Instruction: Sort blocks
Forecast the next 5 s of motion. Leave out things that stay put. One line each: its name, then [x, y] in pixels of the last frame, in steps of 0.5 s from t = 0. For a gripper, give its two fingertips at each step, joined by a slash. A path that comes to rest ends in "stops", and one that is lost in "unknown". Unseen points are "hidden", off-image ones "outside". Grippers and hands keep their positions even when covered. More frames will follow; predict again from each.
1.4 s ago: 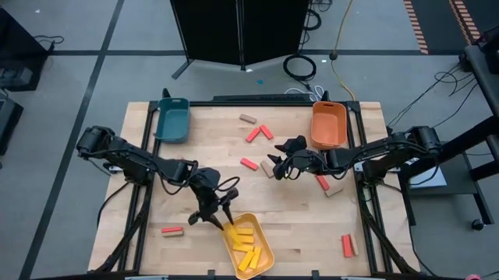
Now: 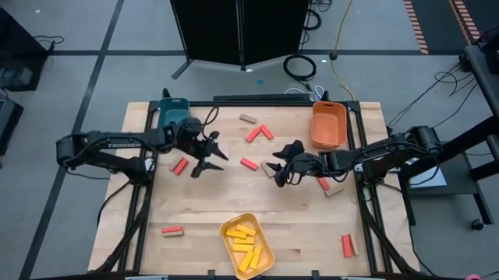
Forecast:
red block: [322, 181] [322, 181] [322, 181] [322, 181] [322, 181] [322, 181] [322, 181] hidden hidden [284, 163] [261, 155]
robot's left gripper: [228, 161]/[224, 170] [227, 149]/[226, 159] [218, 133]/[220, 142] [219, 134]/[221, 143] [224, 127]/[226, 137] [224, 121]/[225, 130] [224, 124]/[224, 134] [224, 124]/[224, 134] [225, 125]/[224, 135] [229, 132]/[227, 142] [244, 138]/[241, 147]
robot's right gripper: [267, 163]/[272, 156] [267, 172]/[270, 163] [264, 163]/[267, 153] [276, 155]/[281, 147] [305, 166]/[312, 160] [313, 169]/[322, 165] [316, 181]/[325, 177] [316, 188]/[324, 184] [317, 185]/[319, 184] [285, 168]/[286, 167] [261, 158]/[262, 157]

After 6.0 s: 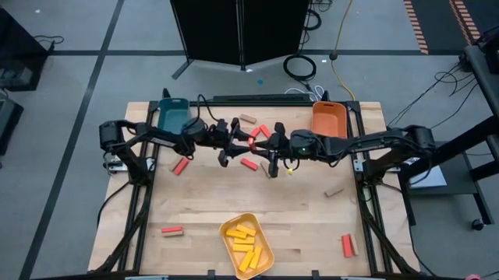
red block: [252, 145] [251, 144] [251, 143] [249, 137] [264, 121] [298, 119] hidden hidden hidden hidden [325, 138]
robot's left gripper: [256, 140]/[253, 149] [256, 141]/[254, 150] [256, 143]/[254, 147] [254, 137]/[253, 141] [269, 119]/[270, 121] [309, 111]/[310, 111] [318, 114]/[320, 114] [319, 116]/[321, 116] [318, 116]/[323, 117] [322, 106]/[325, 108] [317, 110]/[319, 115]
robot's right gripper: [252, 148]/[253, 146] [251, 147]/[252, 145] [251, 147]/[252, 145] [257, 149]/[259, 139] [281, 121]/[288, 112] [305, 99]/[315, 91] [305, 99]/[315, 92] [304, 100]/[314, 92] [304, 100]/[313, 93] [301, 103]/[310, 95] [304, 105]/[312, 96]

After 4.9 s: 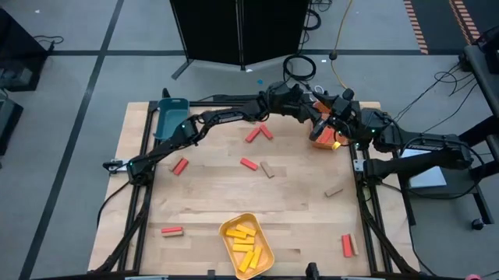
red block: [180, 166] [180, 166] [180, 166] [180, 166] hidden hidden hidden hidden hidden [232, 156] [246, 153]
robot's left gripper: [319, 110]/[322, 113] [297, 105]/[300, 113] [253, 125]/[255, 134] [206, 160]/[208, 168] [179, 164]/[186, 169] [179, 163]/[185, 168] [178, 167]/[184, 172] [182, 167]/[185, 170] [210, 162]/[212, 165] [231, 156]/[232, 158] [245, 155]/[246, 158]
robot's right gripper: [304, 104]/[312, 95] [302, 111]/[309, 101] [300, 113]/[307, 103] [286, 123]/[293, 112] [279, 123]/[286, 113] [279, 123]/[286, 112] [280, 121]/[287, 111] stops

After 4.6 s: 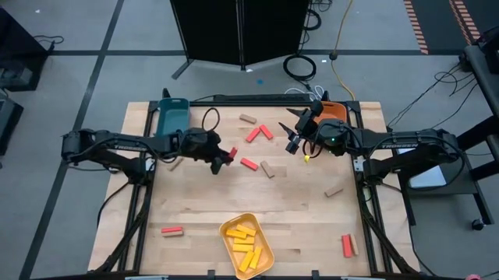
red block: [232, 156] [250, 152] [278, 147] [301, 141] [311, 137] [320, 133] [321, 134] [323, 135] stops
robot's left gripper: [232, 156]/[233, 159] [248, 154]/[249, 156] [279, 145]/[280, 147] [307, 140]/[308, 141] [320, 119]/[322, 121] [320, 125]/[322, 126] [320, 124]/[322, 126] [321, 121]/[325, 126] [315, 125]/[319, 131] [276, 142]/[276, 152] [257, 162]/[255, 171]
robot's right gripper: [280, 121]/[287, 111] [280, 117]/[287, 106] [281, 113]/[288, 102] [293, 106]/[302, 95] [295, 108]/[303, 97] [295, 108]/[303, 97] [295, 108]/[303, 97] [295, 108]/[303, 97] [295, 107]/[303, 97] [298, 112]/[306, 101] [297, 118]/[304, 107]

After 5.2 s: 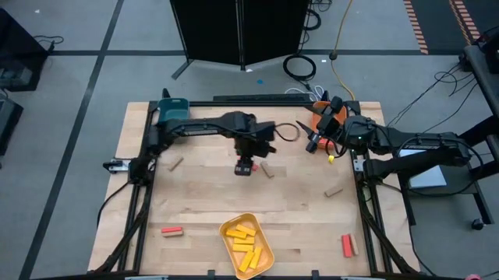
red block: [249, 164] [249, 164] [249, 164] [249, 164] [251, 162] [263, 153] [287, 140] [306, 127] [318, 118] [318, 118] [317, 123]
robot's left gripper: [249, 158]/[248, 167] [250, 163]/[248, 171] [250, 160]/[247, 168] [250, 162]/[247, 169] [248, 164]/[247, 167] [262, 153]/[261, 157] [288, 145]/[289, 148] [308, 126]/[310, 127] [321, 112]/[323, 113] [318, 116]/[321, 117] [319, 121]/[321, 122]
robot's right gripper: [297, 120]/[304, 109] [297, 119]/[304, 108] [297, 118]/[304, 108] [296, 118]/[303, 108] [296, 118]/[303, 107] [296, 117]/[303, 106] [296, 117]/[303, 106] [300, 115]/[307, 104] [302, 113]/[309, 102] [303, 109]/[311, 98] [328, 89]/[340, 85]

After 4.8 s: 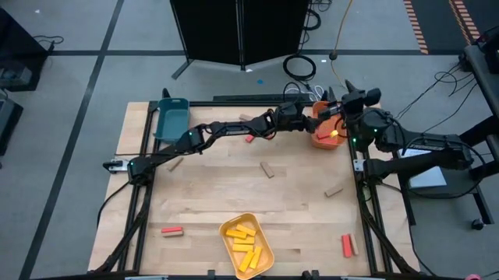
robot's left gripper: [319, 121]/[321, 121] [316, 120]/[318, 120] [316, 117]/[319, 117] [316, 117]/[322, 118] [317, 122]/[322, 126] [293, 154]/[293, 166] [247, 178]/[246, 192] [199, 207]/[202, 222] [174, 218]/[174, 232] stops
robot's right gripper: [330, 87]/[343, 83] [332, 95]/[342, 93] [329, 102]/[339, 99] [327, 103]/[337, 100] [339, 99]/[344, 97] [339, 107]/[339, 107] [338, 116]/[338, 116] [330, 118]/[330, 118] [320, 123]/[320, 123] [316, 130]/[316, 130] [313, 130]/[313, 130]

